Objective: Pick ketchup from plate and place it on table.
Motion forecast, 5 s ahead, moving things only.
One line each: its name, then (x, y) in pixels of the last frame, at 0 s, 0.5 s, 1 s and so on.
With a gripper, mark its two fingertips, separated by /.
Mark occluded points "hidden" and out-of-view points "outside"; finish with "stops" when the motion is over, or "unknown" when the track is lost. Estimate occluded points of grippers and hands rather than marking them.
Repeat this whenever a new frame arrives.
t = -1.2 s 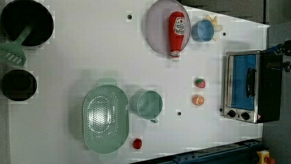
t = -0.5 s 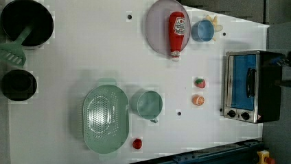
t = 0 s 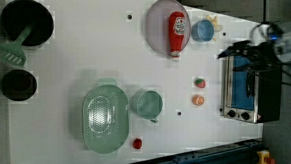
red ketchup bottle: (176, 34) (176, 34) (176, 34) (176, 33) (177, 31) (178, 29) (185, 32) (221, 31) (233, 46) (224, 72) (203, 87)
black robot gripper: (217, 58)/(233, 70) (196, 56)/(211, 62) (185, 45)/(199, 51) (172, 39)/(186, 43) (170, 36)/(182, 39) (170, 33)/(179, 36) (176, 36)/(184, 38) (210, 35)/(217, 38) (222, 48)/(229, 52) (213, 74)/(220, 76) (196, 88)/(205, 92)

